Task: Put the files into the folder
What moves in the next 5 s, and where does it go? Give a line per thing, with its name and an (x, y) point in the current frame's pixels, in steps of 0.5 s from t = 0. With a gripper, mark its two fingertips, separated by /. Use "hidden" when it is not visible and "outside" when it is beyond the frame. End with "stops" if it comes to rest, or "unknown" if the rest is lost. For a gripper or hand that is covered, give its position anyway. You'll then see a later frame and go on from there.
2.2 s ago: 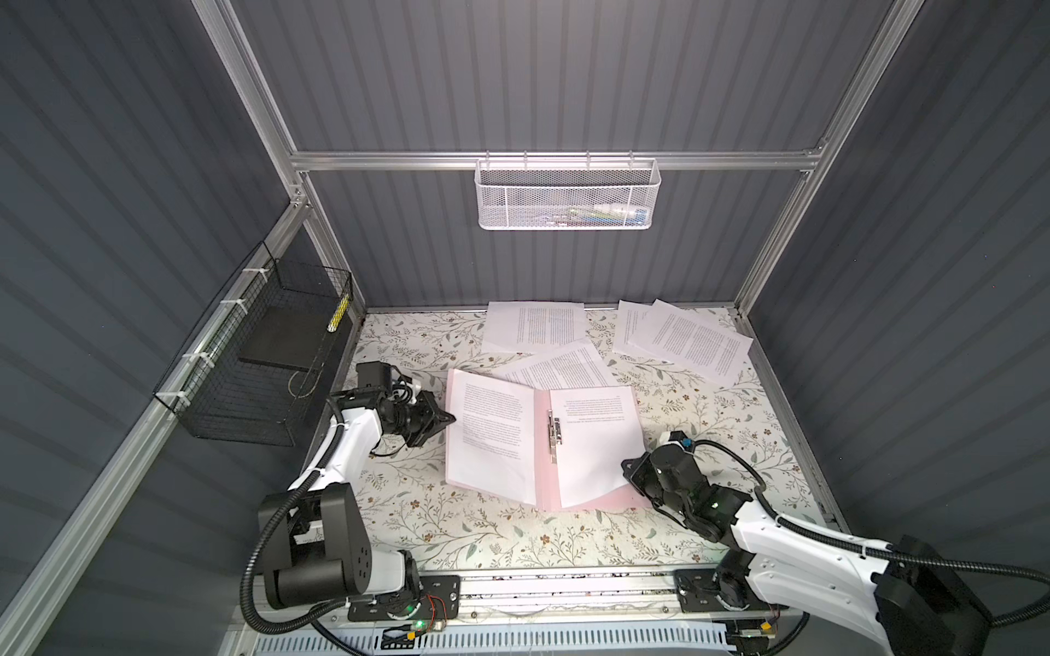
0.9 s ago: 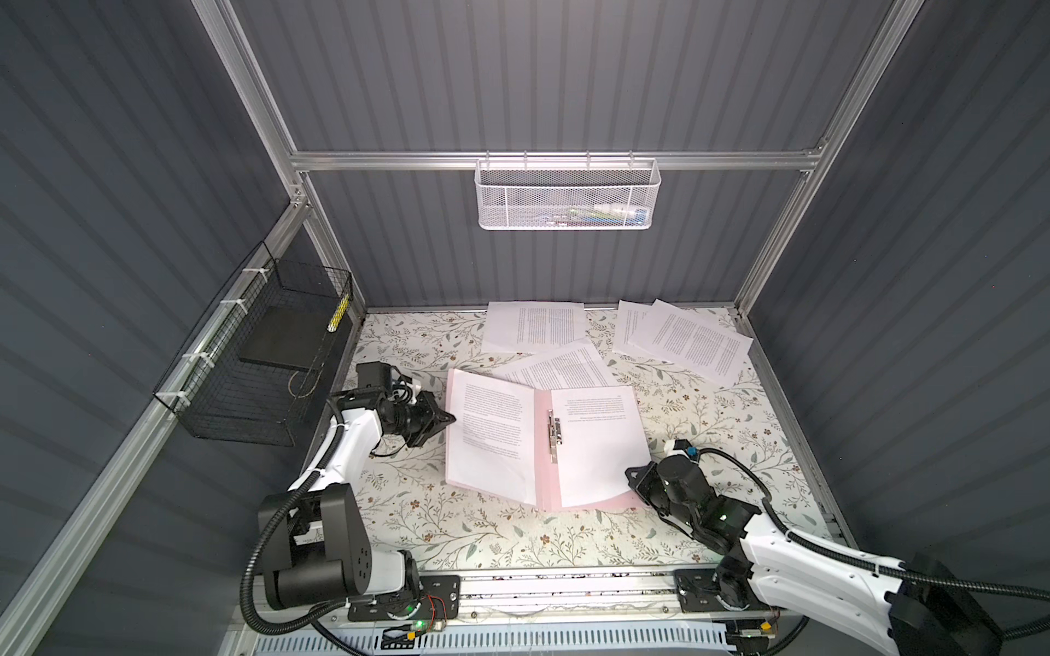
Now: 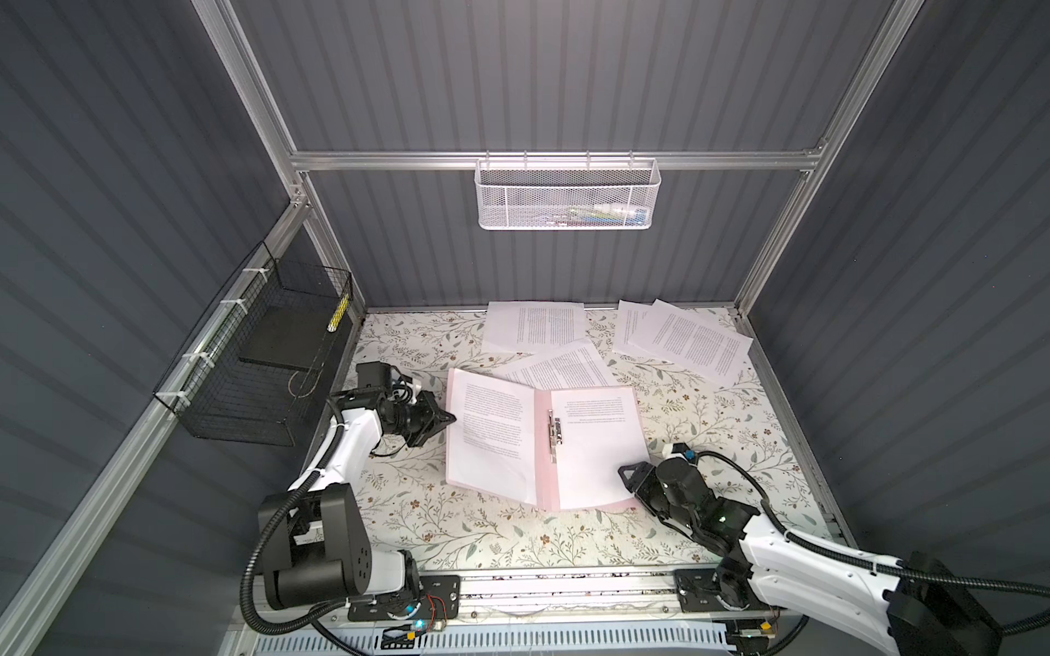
pink folder: (545, 444) (546, 444) (550, 448) (558, 467) (559, 473) stops
paper sheet with short text: (599, 446) (600, 446) (604, 454) (614, 474) (616, 478) stops
printed paper sheet: (556, 377) (556, 377) (561, 382) (571, 394) stops
robot's left gripper: (455, 419)/(456, 419) (455, 419)/(456, 419) (460, 420)/(460, 420) (465, 438)/(466, 437) (462, 450)/(462, 449) stops
robot's right gripper: (620, 469)/(633, 483) (634, 462)/(661, 492) (666, 441)/(698, 469) (638, 412)/(672, 431) (591, 362)/(623, 367) (581, 355)/(610, 360) (573, 362)/(598, 368) (571, 363)/(591, 373) (587, 380)/(607, 397) (595, 380)/(611, 396) (606, 388)/(614, 394)

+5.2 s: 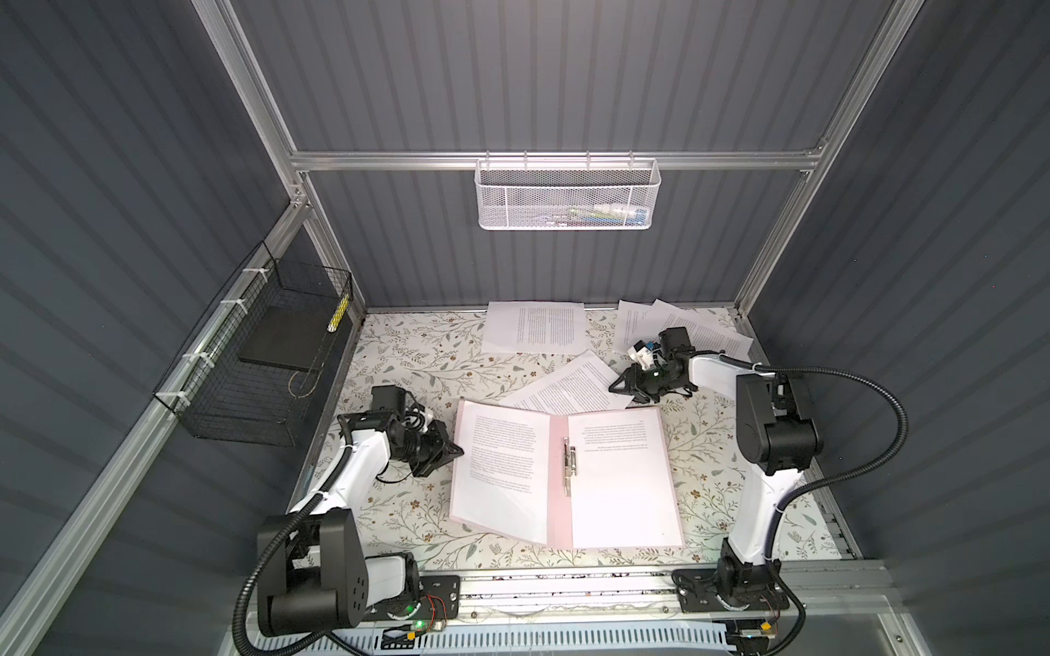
pink folder: (563, 476) (561, 474) (556, 470) (550, 463) (548, 456) stops
paper sheet with short text: (622, 477) (620, 478) (614, 478) (607, 472) (604, 463) stops
printed paper sheet: (568, 397) (570, 391) (584, 360) (620, 342) (630, 406) (619, 465) (628, 461) (621, 456) (615, 457) stops
robot's left gripper: (463, 453)/(463, 452) (463, 452)/(463, 452) (461, 439)/(461, 438) (456, 433)/(456, 433) (455, 427)/(455, 427) stops
robot's right gripper: (608, 389)/(616, 394) (615, 390)/(615, 390) (626, 352)/(627, 353) (652, 329)/(653, 329) (626, 394)/(627, 393) (643, 431)/(644, 431) (655, 412)/(656, 411) (629, 404)/(630, 404) (618, 407)/(619, 406) stops

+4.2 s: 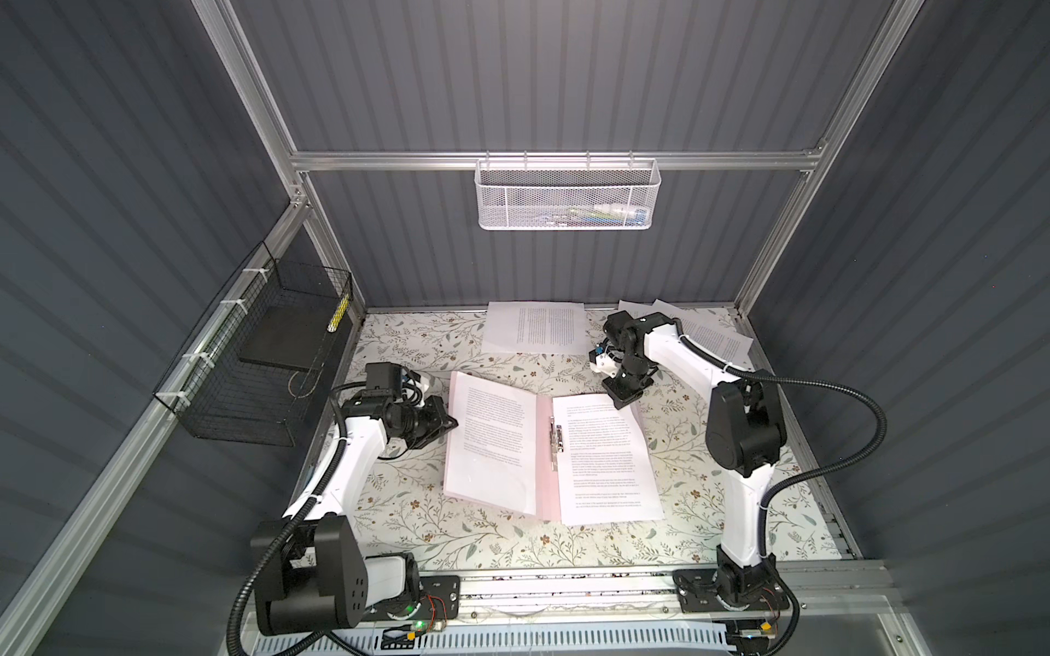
robot's right gripper: (615, 408)/(617, 407) (613, 410)/(615, 409) (601, 413)/(627, 397) (625, 385)/(666, 374) (623, 493)/(626, 492) (600, 544)/(602, 544) (596, 528)/(598, 528) (591, 518)/(594, 518) (581, 516)/(599, 511) (626, 433)/(664, 442) (614, 394)/(647, 405)

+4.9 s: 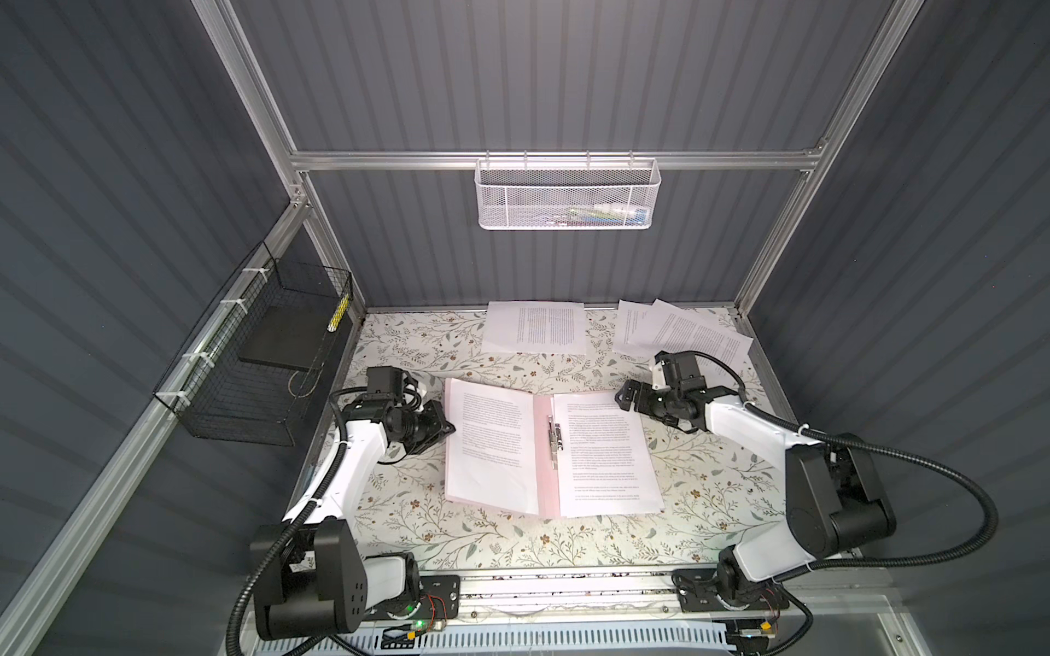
printed paper sheet: (692, 343) (692, 343) (692, 343) (692, 343) (692, 343) (692, 343) (692, 343) (692, 343) (693, 350) (693, 392) (695, 404)
robot's left gripper: (454, 430)/(454, 429) (454, 429)/(455, 428) (454, 429)/(455, 429) (454, 430)/(455, 429) (443, 435)/(445, 434) (412, 406)/(436, 392) (469, 411)/(496, 402) (498, 418)/(526, 411) (500, 417)/(527, 410) (507, 410)/(535, 404) (540, 420)/(570, 418)
robot's right gripper: (616, 398)/(649, 409) (607, 395)/(637, 410) (598, 395)/(627, 410) (596, 381)/(624, 396) (618, 363)/(650, 375) (659, 366)/(690, 386) (698, 332)/(720, 359) (703, 341)/(723, 370) (702, 346)/(720, 377) (692, 395)/(703, 431) (717, 377)/(733, 412)

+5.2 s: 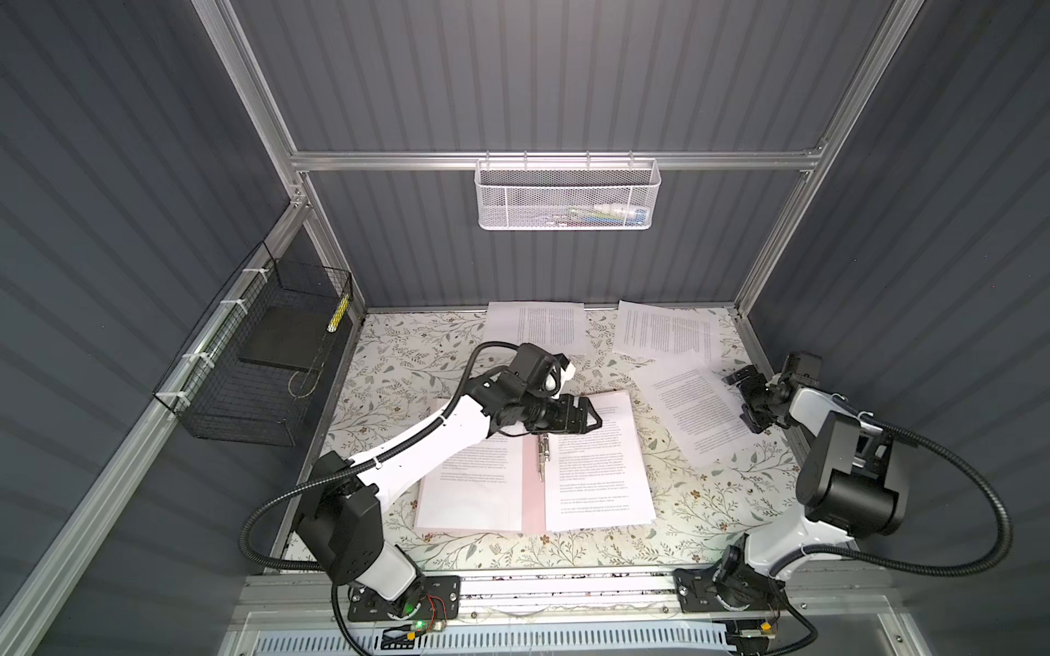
printed paper sheet: (696, 408) (687, 415) (678, 422) (676, 423) (676, 424) (679, 429) (688, 439) (685, 437) (684, 436) (673, 429) (676, 430)
robot's left gripper: (567, 425)/(601, 424) (604, 438)/(640, 438) (620, 426)/(656, 425) (673, 441)/(712, 446) (676, 453)/(714, 458) (670, 455)/(708, 462) (653, 446)/(691, 451) stops
robot's right gripper: (723, 379)/(740, 414) (714, 392)/(726, 429) (693, 377)/(706, 410) (677, 324)/(695, 352) (669, 339)/(687, 366) (677, 369)/(695, 400) (710, 413)/(723, 451) (731, 383)/(751, 418) (726, 398)/(747, 432) (702, 391)/(717, 424) (697, 406)/(707, 441)

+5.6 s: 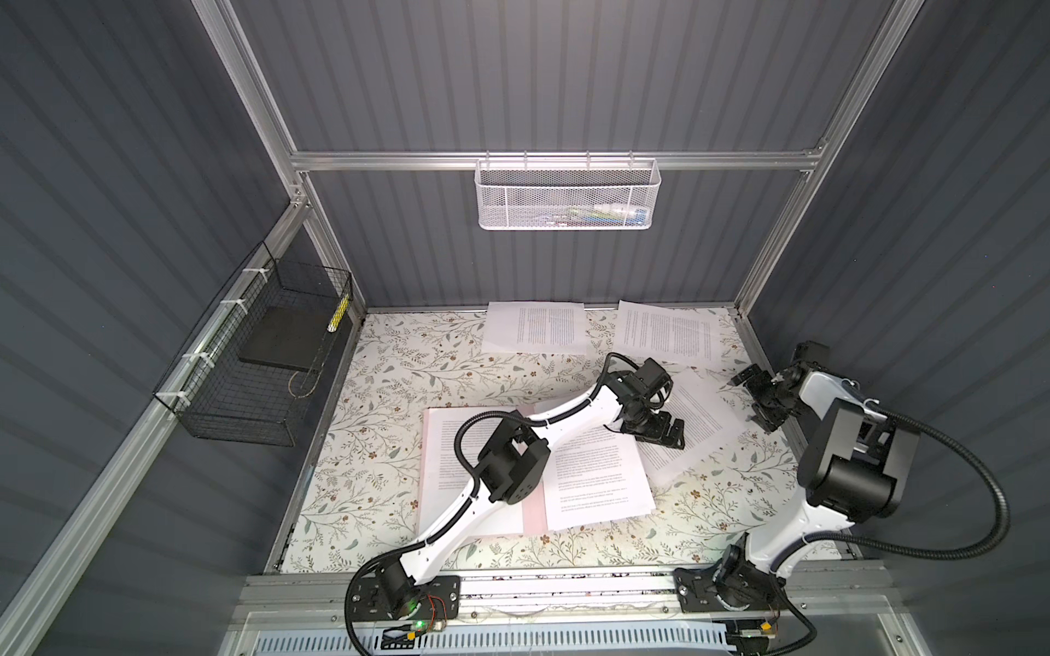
printed paper sheet: (678, 430) (678, 426) (677, 426) (676, 425) (671, 424) (666, 422) (664, 421) (668, 421) (666, 421) (659, 418) (651, 418)
robot's right gripper: (729, 383)/(751, 417) (721, 388)/(745, 420) (696, 385)/(718, 416) (723, 394)/(746, 428) (726, 395)/(748, 429) (696, 398)/(721, 429) (689, 399)/(712, 431) (708, 377)/(731, 407) (696, 381)/(725, 407) (676, 387)/(706, 410) (653, 398)/(677, 426)

